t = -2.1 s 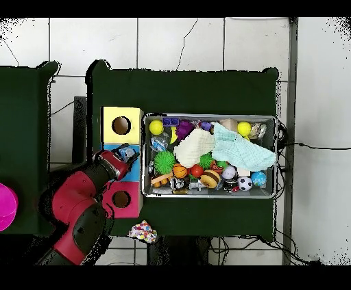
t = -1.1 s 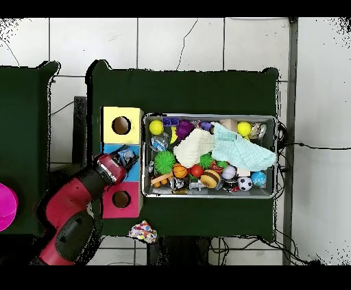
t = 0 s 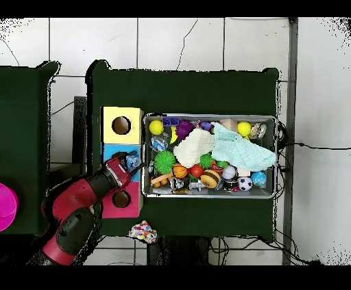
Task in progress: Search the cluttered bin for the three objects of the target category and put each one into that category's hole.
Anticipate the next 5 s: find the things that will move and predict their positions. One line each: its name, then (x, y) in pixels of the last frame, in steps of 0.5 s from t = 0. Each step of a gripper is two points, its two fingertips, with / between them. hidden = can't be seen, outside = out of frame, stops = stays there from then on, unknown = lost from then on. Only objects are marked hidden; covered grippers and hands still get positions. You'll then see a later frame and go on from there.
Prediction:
gripper: (137, 154)/(144, 162) (133, 154)/(140, 162) (132, 154)/(138, 164) (133, 151)/(138, 162) (135, 152)/(141, 161) (141, 145)/(149, 154) (148, 142)/(155, 150) (151, 140)/(159, 148) (153, 138)/(161, 145) (151, 135)/(159, 143) (152, 131)/(160, 138)

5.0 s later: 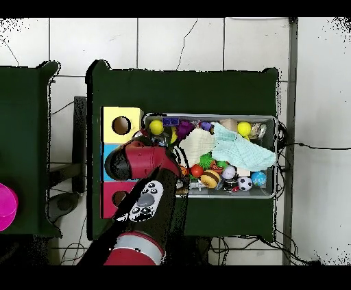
gripper: (152, 131)/(160, 138) (152, 128)/(160, 135) (151, 123)/(159, 130) (150, 122)/(158, 128) stops

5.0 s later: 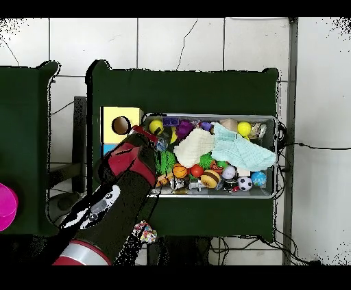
gripper: (151, 122)/(160, 127) (151, 121)/(161, 127) (163, 120)/(172, 126) (168, 133)/(176, 139) (167, 141)/(175, 148) (162, 143)/(169, 149) (161, 146)/(168, 153) (161, 146)/(168, 153) (161, 144)/(169, 150) (162, 142)/(171, 146) (162, 141)/(171, 143)

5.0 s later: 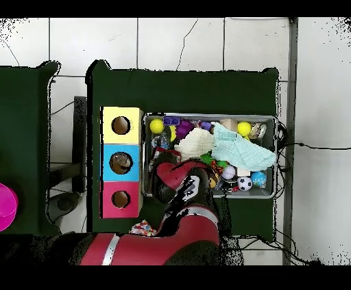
gripper: (162, 141)/(171, 143) (162, 140)/(171, 141) (162, 138)/(171, 141) (161, 139)/(169, 144) (161, 139)/(169, 144) (163, 140)/(168, 144) (163, 140)/(168, 144) (162, 141)/(168, 144) (161, 143)/(167, 145) (156, 143)/(157, 143) (150, 147)/(150, 147)

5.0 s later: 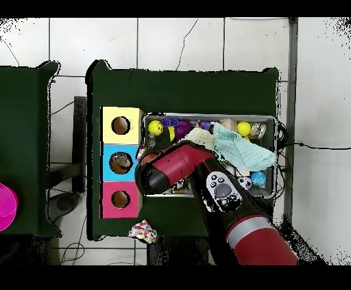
gripper: (150, 147)/(150, 147) (145, 147)/(145, 147) (144, 150)/(144, 150) (145, 149)/(145, 149) (144, 148)/(154, 150) (146, 149)/(157, 150) (147, 150)/(158, 151) (148, 146)/(158, 147) (150, 140)/(160, 141) (157, 136)/(167, 138) (159, 136)/(168, 140)

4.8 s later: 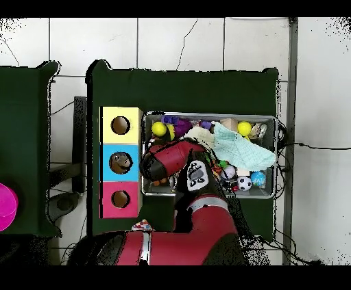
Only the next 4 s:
blue and silver wrapped snack: hidden hidden hidden hidden (155, 168) (156, 171) (154, 175) (153, 178) (154, 175)
gripper: (159, 136)/(168, 140) (159, 135)/(168, 140) (157, 138)/(165, 143) (153, 149)/(162, 154) (154, 153)/(163, 158) (154, 156)/(163, 161) (154, 164)/(162, 169) (154, 166)/(162, 172) (155, 162)/(163, 168)

